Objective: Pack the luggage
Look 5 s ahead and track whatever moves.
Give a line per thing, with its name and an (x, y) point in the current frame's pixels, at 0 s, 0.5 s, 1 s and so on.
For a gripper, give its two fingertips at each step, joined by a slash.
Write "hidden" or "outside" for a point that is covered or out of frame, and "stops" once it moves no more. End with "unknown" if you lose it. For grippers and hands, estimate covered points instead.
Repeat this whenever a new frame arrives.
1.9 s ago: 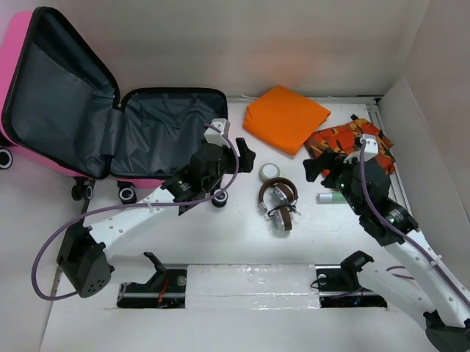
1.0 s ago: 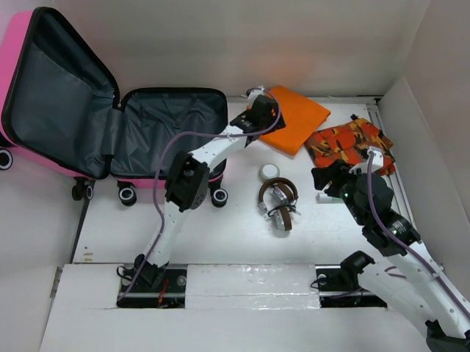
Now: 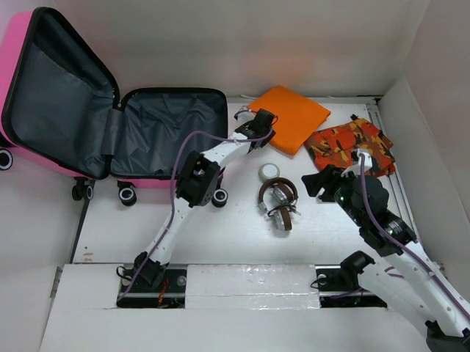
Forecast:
folded orange cloth: (286, 120) (285, 120) (284, 120) (285, 118) (239, 105) (200, 119) (176, 128) (174, 130) stops
orange camouflage garment: (349, 153) (349, 153) (349, 153) (349, 153) (349, 153) (349, 153) (349, 153) (349, 153) (349, 153) (343, 142) (332, 129)
robot's left gripper: (266, 138)/(270, 134) (251, 140)/(263, 128) (256, 132)/(259, 130) (260, 124)/(262, 123) (223, 81)/(225, 80) (165, 113)/(167, 111) (135, 137)/(140, 132) (192, 90)/(214, 79) (271, 148)/(291, 148) (275, 145)/(294, 145) (266, 137)/(284, 134)
robot's right gripper: (304, 176)/(318, 177) (298, 174)/(311, 175) (297, 173)/(310, 174) (297, 173)/(310, 172) (294, 173)/(307, 172) (296, 173)/(309, 171) (298, 175)/(311, 174) (309, 167)/(310, 167) (355, 161)/(367, 174) (362, 173)/(364, 176) (332, 143)/(332, 143)

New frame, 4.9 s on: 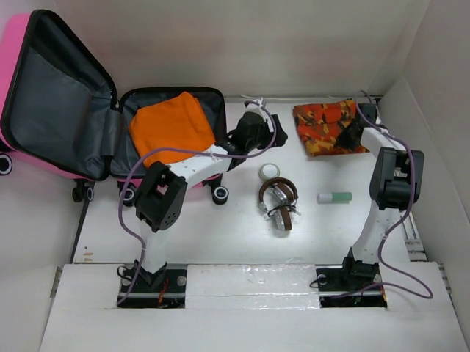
orange camouflage garment: (333, 128) (325, 133) (318, 136) (316, 133) (315, 130) (226, 107) (191, 117) (177, 132) stops
robot's left gripper: (268, 137)/(286, 136) (271, 133)/(287, 129) (276, 141)/(291, 138) (287, 139)/(293, 138) (288, 128)/(290, 127) (191, 84)/(193, 83) (151, 121)/(153, 120) (122, 142)/(132, 130) (186, 110)/(210, 101) (215, 163)/(238, 160) (190, 155)/(208, 149)
robot's right gripper: (338, 145)/(338, 145) (312, 155)/(322, 163) (311, 140)/(328, 150) (300, 141)/(317, 147) (304, 154)/(321, 157) (302, 163)/(319, 166) (298, 173)/(314, 175) (299, 178)/(318, 183) (280, 204)/(300, 207) (273, 219)/(293, 221) (272, 210)/(280, 210)

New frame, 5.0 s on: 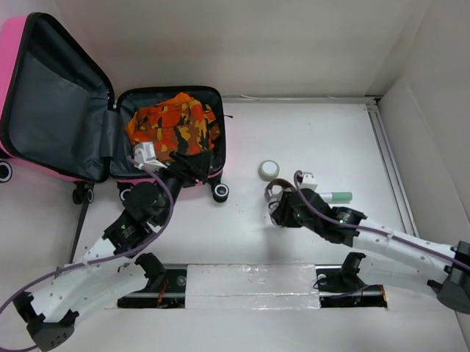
brown and silver headphones: (282, 202) (187, 126) (164, 133) (160, 135) stops
small round jar with white lid: (269, 170) (269, 170) (269, 170) (269, 170) (269, 170) (269, 170) hidden hidden hidden hidden (189, 123)
robot's left gripper: (191, 155)/(210, 149) (173, 155)/(189, 148) (199, 151)/(220, 143) (214, 118)/(215, 117) (211, 127)/(212, 125) (221, 106)/(246, 97) (251, 171)/(276, 175) (259, 166)/(281, 171) (248, 155)/(267, 158) (181, 124)/(204, 113) (241, 123)/(269, 122)
robot's right gripper: (273, 213)/(282, 213) (177, 136)/(197, 132) (259, 138)/(259, 138) (288, 178)/(288, 178) (291, 180)/(291, 180) (290, 179)/(310, 182) (305, 179)/(326, 183) (303, 181)/(325, 185) (302, 181)/(324, 185) (295, 186)/(316, 188) (319, 168)/(319, 168)

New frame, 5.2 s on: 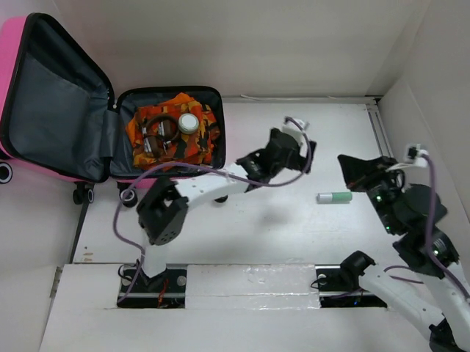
pink suitcase: (108, 114) (108, 114) (108, 114) (108, 114) (108, 114) (108, 114) (108, 114) (108, 114) (109, 115) (143, 123) (170, 130)
green and white bottle: (335, 197) (335, 197) (334, 196) hidden hidden (211, 145) (211, 153) (211, 155) (211, 155) hidden hidden
robot's left gripper: (286, 147)/(311, 157) (336, 174)/(350, 196) (332, 188)/(340, 203) (316, 187)/(321, 193) (206, 109)/(214, 106) (203, 138)/(213, 136) (172, 126)/(193, 117) (45, 161)/(56, 138) (39, 175)/(46, 158) (72, 142)/(74, 139) (228, 172)/(255, 185)
robot's right gripper: (340, 154)/(341, 154) (336, 153)/(347, 155) (335, 155)/(346, 157) (333, 155)/(344, 156) (316, 167)/(326, 167) (302, 176)/(312, 175) (296, 185)/(298, 185) (272, 201)/(275, 199) (266, 207)/(271, 203) (265, 207)/(271, 204) (262, 194)/(270, 191)

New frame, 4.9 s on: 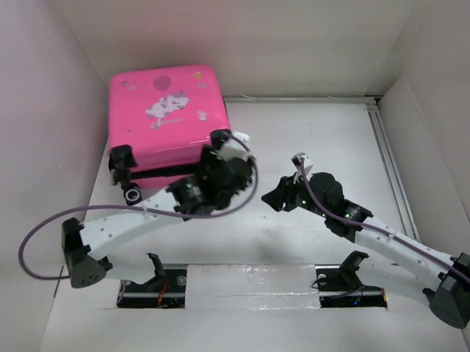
pink suitcase: (169, 130) (172, 130) (173, 131) (186, 132) (234, 140) (252, 146) (252, 148) (252, 148) (245, 149) (238, 147) (232, 145)
robot's left gripper: (210, 160)/(237, 168) (158, 120)/(181, 110) (88, 102)/(90, 100) (119, 151)/(120, 149) (184, 165)/(186, 164) (198, 183)/(208, 176) (166, 75)/(179, 62) (181, 104)/(191, 96) (178, 149)/(185, 141) (161, 180)/(174, 167) (146, 135)/(159, 114)
robot's right gripper: (262, 197)/(269, 194) (265, 180)/(265, 180) (257, 135)/(257, 135) (245, 132)/(245, 132) (307, 140)/(307, 140) (335, 139)/(343, 143) (321, 142)/(321, 142) (299, 194)/(299, 194) (301, 163)/(301, 163) (278, 93)/(298, 97) (281, 179)/(281, 179)

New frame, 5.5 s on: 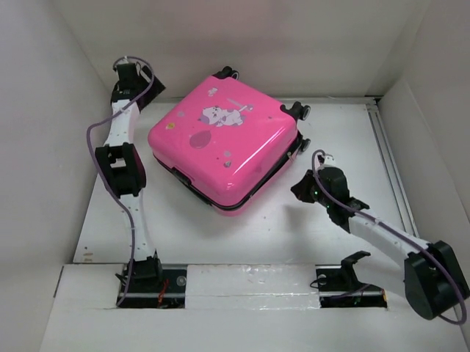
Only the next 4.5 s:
pink suitcase: (227, 142) (227, 144) (230, 146) (231, 146) (229, 146) (222, 146) (220, 146) stops
robot's left gripper: (150, 101)/(164, 88) (164, 142)/(174, 128) (166, 157)/(175, 140) (204, 86)/(211, 84) (281, 227)/(283, 228) (239, 215)/(242, 215) (217, 217)/(222, 214) (223, 212)/(228, 209) (225, 212)/(230, 210) (227, 208)/(232, 207)
robot's right gripper: (292, 187)/(293, 187) (284, 166)/(285, 166) (291, 147)/(291, 147) (291, 163)/(294, 164) (288, 181)/(288, 181) (271, 186)/(271, 186) (282, 204)/(287, 203) (270, 195)/(276, 189) (268, 191)/(271, 188) (266, 188)/(266, 188)

